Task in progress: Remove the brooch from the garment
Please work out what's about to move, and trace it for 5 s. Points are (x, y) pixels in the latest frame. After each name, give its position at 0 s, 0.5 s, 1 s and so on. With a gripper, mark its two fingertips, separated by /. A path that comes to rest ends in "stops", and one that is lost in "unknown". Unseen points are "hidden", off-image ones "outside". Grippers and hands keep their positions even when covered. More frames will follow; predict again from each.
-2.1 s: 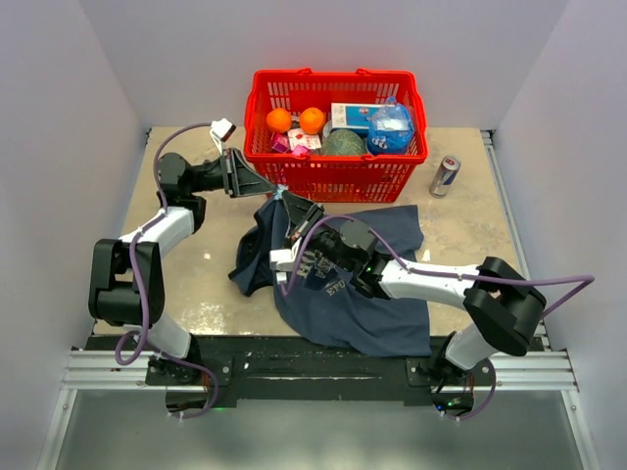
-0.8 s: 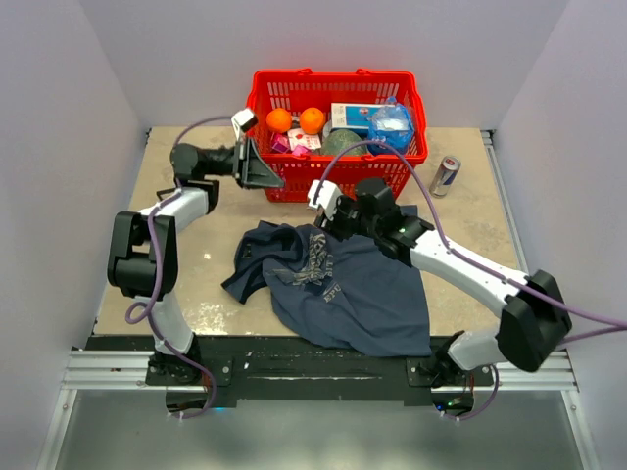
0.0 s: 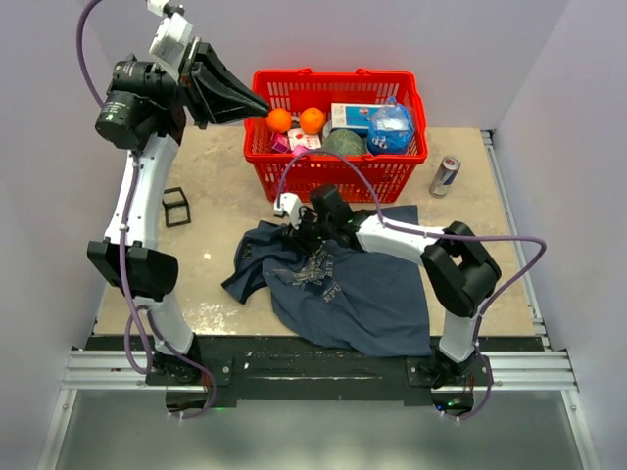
robot's left gripper: (269, 105)/(268, 108) (190, 57)/(193, 70) (138, 54)/(173, 76) (229, 232)/(245, 224) (247, 238)/(260, 231) (260, 246)/(267, 241) (260, 245)/(272, 236) (267, 248)/(272, 244) (267, 252)/(267, 252) stops
robot's right gripper: (290, 249)/(294, 239) (258, 228)/(259, 228) (252, 243)/(264, 230) (272, 215)/(276, 211) (278, 243)/(282, 240) (280, 245)/(282, 243) (282, 243)/(286, 241) (282, 243)/(288, 240) (282, 241)/(287, 239) (282, 242)/(288, 239) (282, 243)/(282, 243)

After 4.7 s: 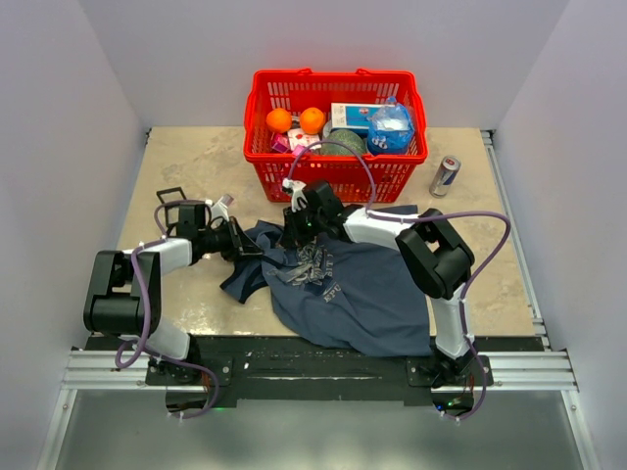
small gold brooch: (279, 245) (305, 237) (320, 250) (335, 277) (340, 283) (343, 281) (344, 266) (342, 260) (344, 261) stops
robot's left gripper: (262, 251)/(262, 251) (263, 249)/(265, 248) (293, 213)/(299, 220) (322, 275)/(325, 278) (337, 272)/(339, 274) (337, 269)/(341, 270) (338, 261)/(341, 261) (333, 249)/(337, 249) (337, 265)/(342, 267) stops
robot's right gripper: (282, 243)/(283, 242) (295, 239)/(295, 239) (318, 238)/(319, 238) (341, 273)/(341, 273) (344, 276)/(344, 276) (346, 276)/(346, 276) (346, 258)/(347, 258) (346, 256)/(346, 256) (349, 259)/(350, 259) stops

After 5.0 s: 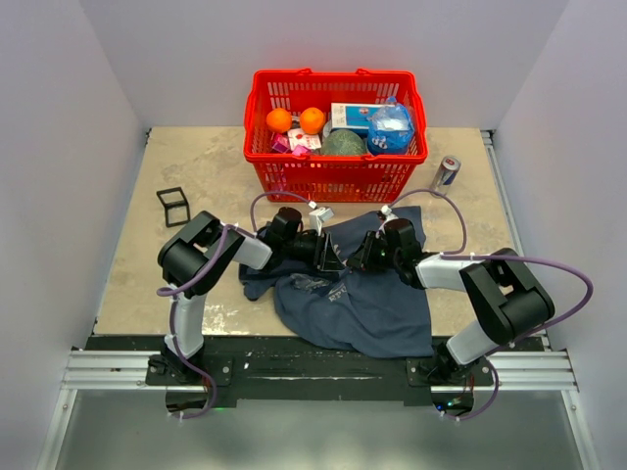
small gold brooch: (346, 263) (346, 263) (347, 263) (348, 264) (347, 264) (349, 263) (355, 258) (362, 249) (368, 254) (369, 257) (328, 234)
robot's left gripper: (340, 268)/(345, 270) (340, 268)/(345, 270) (341, 268)/(345, 270) (341, 268)/(345, 270) (341, 268)/(345, 270) (339, 266)/(343, 269) (318, 246)/(323, 251) (316, 236)/(320, 242) (314, 232)/(318, 239) (311, 237)/(316, 246) (308, 232)/(318, 250)
robot's right gripper: (347, 262)/(351, 263) (349, 262)/(351, 263) (346, 257)/(351, 258) (353, 260)/(358, 261) (352, 264)/(355, 265) (351, 256)/(351, 256) (360, 255)/(360, 254) (358, 240)/(358, 240) (369, 248)/(369, 248) (371, 254)/(371, 253) (332, 227)/(332, 227)

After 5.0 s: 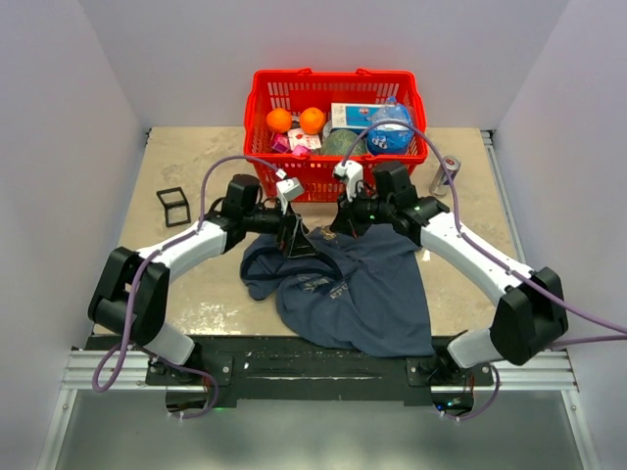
small gold brooch: (327, 233) (327, 264) (332, 293) (333, 301) (332, 300) (331, 291) (330, 277) (329, 262) (328, 253) stops
robot's left gripper: (308, 232)/(318, 250) (298, 242)/(307, 257) (304, 277)/(314, 289) (318, 292)/(325, 295) (327, 282)/(338, 288) (313, 276)/(326, 289) (313, 262)/(322, 278) (323, 263)/(326, 279) (325, 257)/(324, 267) (322, 252)/(322, 256) (324, 252)/(324, 255)
robot's right gripper: (332, 227)/(332, 227) (327, 246)/(328, 246) (338, 295)/(338, 295) (337, 296)/(337, 296) (335, 295)/(335, 295) (338, 290)/(338, 290) (335, 271)/(336, 271) (335, 264)/(335, 264) (333, 246)/(334, 246) stops

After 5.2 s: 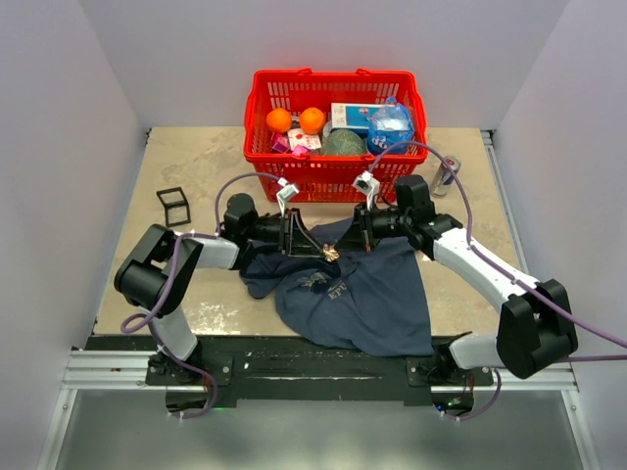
robot's left gripper: (324, 251)/(324, 253) (325, 250)/(325, 250) (322, 253)/(322, 253) (322, 251)/(322, 251) (325, 246)/(325, 246) (327, 246)/(327, 246) (329, 245)/(329, 245) (330, 241)/(330, 241) (331, 241)/(331, 241) (329, 245)/(329, 245) (321, 245)/(321, 245)
robot's right gripper: (335, 247)/(335, 247) (335, 246)/(335, 246) (333, 243)/(341, 235) (336, 249)/(342, 234) (332, 254)/(335, 241) (331, 253)/(333, 245) (330, 250)/(332, 245) (334, 245)/(337, 242) (335, 241)/(340, 237) (349, 243)/(357, 229) (360, 236)/(367, 227)

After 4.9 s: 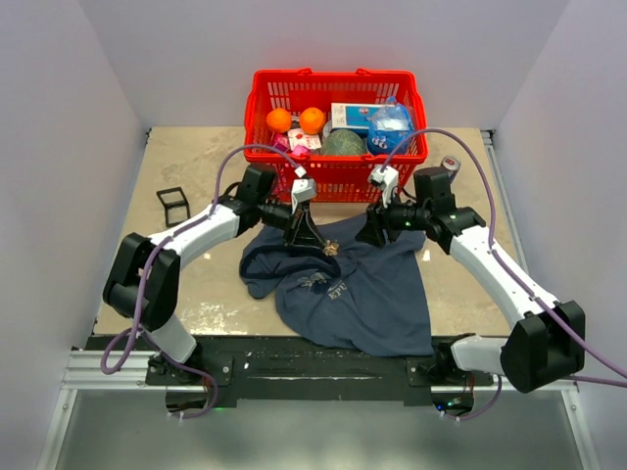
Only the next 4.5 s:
dark blue printed shirt: (347, 281) (347, 280) (349, 273) (352, 265) stops
small gold brooch: (330, 248) (299, 252) (249, 242) (194, 216) hidden hidden hidden hidden hidden hidden
robot's left gripper: (325, 245)/(325, 245) (296, 253)/(296, 253) (243, 240)/(243, 240) (187, 213)/(187, 213) (166, 204)/(167, 204) (166, 209)/(166, 209) (166, 208)/(166, 209) (168, 209)/(168, 209) (168, 205)/(168, 205) (170, 198)/(170, 198)
robot's right gripper: (356, 237)/(365, 226) (378, 255)/(379, 251) (383, 234)/(383, 233) (342, 228)/(353, 203) (324, 211)/(342, 184) (324, 214)/(341, 187) (324, 215)/(341, 187) (324, 216)/(340, 189) stops

